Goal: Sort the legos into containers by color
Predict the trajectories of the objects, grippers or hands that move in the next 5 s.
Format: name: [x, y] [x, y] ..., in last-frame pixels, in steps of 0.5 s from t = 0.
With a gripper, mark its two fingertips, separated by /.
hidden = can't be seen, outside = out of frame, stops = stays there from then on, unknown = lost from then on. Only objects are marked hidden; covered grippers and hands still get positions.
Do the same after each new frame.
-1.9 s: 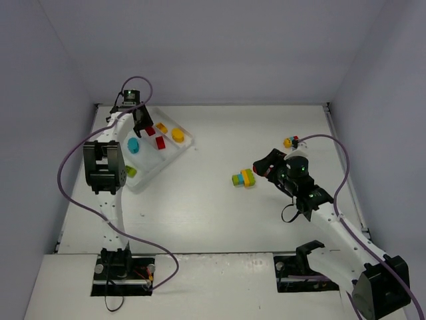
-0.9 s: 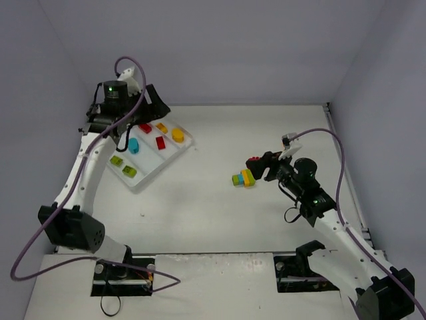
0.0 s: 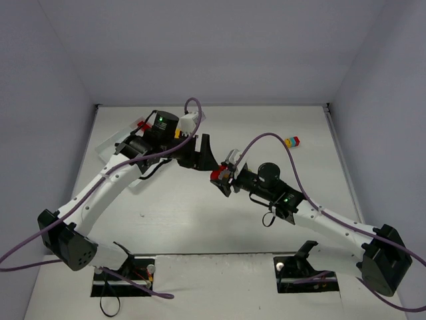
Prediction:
chunky red brick: [218, 173] [220, 174] [220, 174] [190, 158] [169, 140] [164, 141] [164, 147] [168, 150] stops
robot's left gripper: [204, 164]/[218, 167] [209, 173]/[225, 178] [217, 174]/[223, 176] [194, 158]/[201, 158] [167, 140]/[174, 138] [163, 143]/[169, 140] [161, 147]/[170, 142] [157, 146]/[171, 139] [164, 127]/[182, 127] [162, 159]/[179, 164] [162, 159]/[179, 164]
robot's right gripper: [212, 178]/[221, 163] [209, 180]/[218, 165] [209, 179]/[217, 164] [219, 174]/[239, 159] [235, 174]/[257, 166] [239, 175]/[262, 169] [239, 175]/[262, 169] [244, 174]/[267, 171] [247, 171]/[266, 171] [239, 181]/[257, 179] [237, 181]/[254, 179]

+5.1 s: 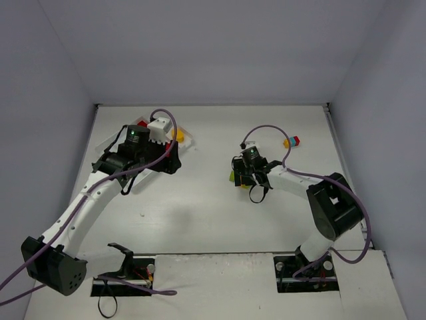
small green brick: [233, 177] [227, 175] [228, 175] hidden hidden hidden [212, 178] [216, 175] stops
small blue brick: hidden hidden [232, 175] hidden hidden hidden [217, 182] [220, 178] stops
long yellow brick: [243, 179] [234, 181] [237, 180] [236, 181] hidden hidden [221, 184] [222, 182] stops
long green brick: [248, 180] hidden [240, 183] [239, 184] hidden hidden hidden hidden hidden hidden hidden
robot's left gripper: [162, 159]/[180, 164] [163, 160]/[180, 165] [163, 161]/[180, 166] [163, 162]/[180, 167] [163, 162]/[180, 167] [167, 163]/[184, 168] [189, 166]/[204, 167] [202, 174]/[218, 176] [209, 174]/[221, 175] [216, 174]/[222, 174] [215, 173]/[222, 174]
robot's right gripper: [238, 181]/[252, 180] [228, 187]/[243, 184] [230, 180]/[249, 168] [233, 189]/[246, 172] [233, 188]/[241, 177] [228, 188]/[236, 176] [218, 192]/[226, 177] [219, 189]/[228, 174] stops

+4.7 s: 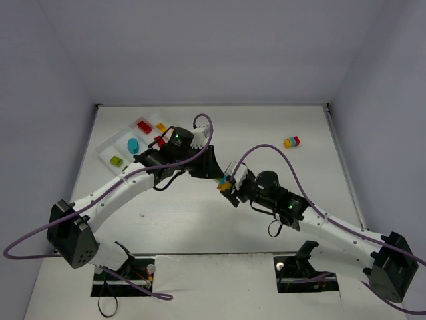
small green brick: [216, 177] [216, 177] [213, 175] [178, 165] [123, 156] [108, 153] [105, 149] stops
robot's left gripper: [216, 174]/[222, 174] [215, 173]/[222, 174] [214, 172]/[220, 173] [180, 159]/[187, 158] [116, 160]/[122, 155] [107, 153]/[113, 147] [105, 153]/[118, 142] [168, 146]/[183, 144] [206, 175]/[222, 179] [213, 179]/[227, 181] [218, 180]/[225, 181]

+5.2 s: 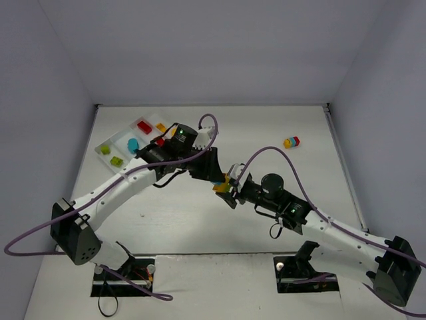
small blue brick: [217, 180] [172, 144] [146, 146] [145, 153] hidden hidden [145, 154] stops
robot's left gripper: [216, 178]/[222, 179] [171, 143]/[177, 141] [144, 148]/[150, 145] [138, 153]/[151, 146] [170, 143]/[186, 139] [206, 175]/[222, 176] [217, 186]/[231, 189] [222, 186]/[228, 187] [221, 182]/[226, 183] stops
robot's right gripper: [217, 191]/[226, 175] [219, 190]/[227, 175] [219, 190]/[228, 175] [219, 191]/[228, 176] [220, 192]/[229, 176] [221, 191]/[229, 176] [221, 192]/[229, 176] [221, 190]/[230, 175] [221, 191]/[232, 171] stops

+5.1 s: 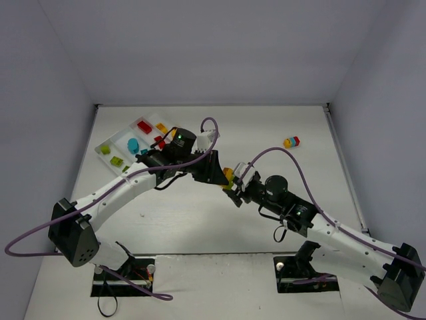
long yellow brick: [225, 177] [198, 160] [181, 140] [168, 127] [165, 125] stops
long green brick: [230, 181] [228, 179] [228, 179] [227, 179] [227, 180] [227, 180] [227, 181] [227, 182] [224, 181] [171, 154] [117, 159]
robot's left gripper: [222, 181]/[227, 182] [206, 171]/[211, 170] [179, 148]/[184, 146] [166, 131]/[171, 128] [160, 129]/[166, 123] [158, 127]/[168, 117] [190, 146]/[206, 143] [216, 179]/[232, 183] [226, 185]/[231, 186] [178, 158]/[185, 157] [118, 159]/[124, 155]
robot's right gripper: [225, 187]/[234, 172] [222, 186]/[233, 171] [223, 186]/[234, 171] [223, 186]/[233, 172] [222, 187]/[233, 173] [222, 188]/[232, 174] [222, 187]/[232, 173] [222, 190]/[231, 175] [222, 190]/[232, 175] [222, 190]/[239, 169] [226, 185]/[246, 167]

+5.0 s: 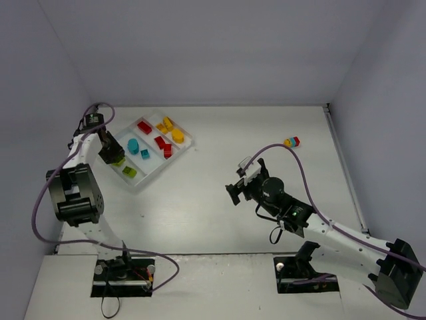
yellow-blue-red brick stack: [292, 142] [292, 142] hidden [292, 142] [291, 142] [290, 142] [285, 152] [267, 147] [257, 147] [255, 150] [254, 151]
robot's left gripper: [117, 160]/[123, 156] [109, 158]/[123, 147] [143, 136]/[164, 131] [149, 150]/[169, 149] [149, 151]/[170, 150] [151, 151]/[171, 150] [157, 153]/[176, 152] [195, 164]/[213, 168] [219, 160]/[239, 164] [232, 151]/[252, 154] [240, 152]/[257, 156]
robot's right gripper: [226, 185]/[246, 167] [231, 179]/[253, 165] [277, 143]/[300, 148] [289, 130]/[307, 142] [288, 133]/[303, 145] [290, 140]/[298, 147] [282, 149]/[287, 153] [266, 140]/[270, 144] [258, 141]/[261, 145] [255, 144]/[257, 149] [253, 144]/[256, 149]

